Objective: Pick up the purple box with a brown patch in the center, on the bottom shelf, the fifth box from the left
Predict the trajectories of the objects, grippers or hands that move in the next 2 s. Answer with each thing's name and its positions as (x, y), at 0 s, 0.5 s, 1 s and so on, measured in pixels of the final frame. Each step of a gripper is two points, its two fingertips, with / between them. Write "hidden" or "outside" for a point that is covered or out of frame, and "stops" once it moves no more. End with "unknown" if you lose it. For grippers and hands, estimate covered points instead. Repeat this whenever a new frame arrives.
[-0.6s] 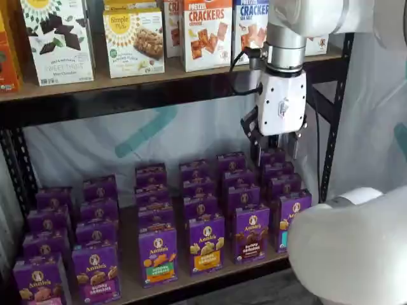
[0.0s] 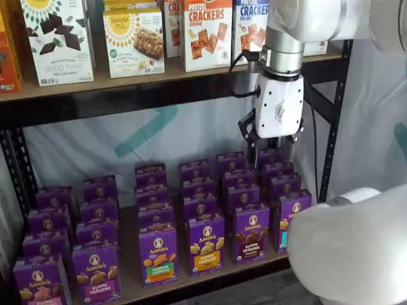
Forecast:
white robot gripper: (256, 168)/(291, 162) (245, 185)/(279, 179) (238, 206)/(268, 201) (235, 219)/(263, 213) (234, 229)/(259, 224)

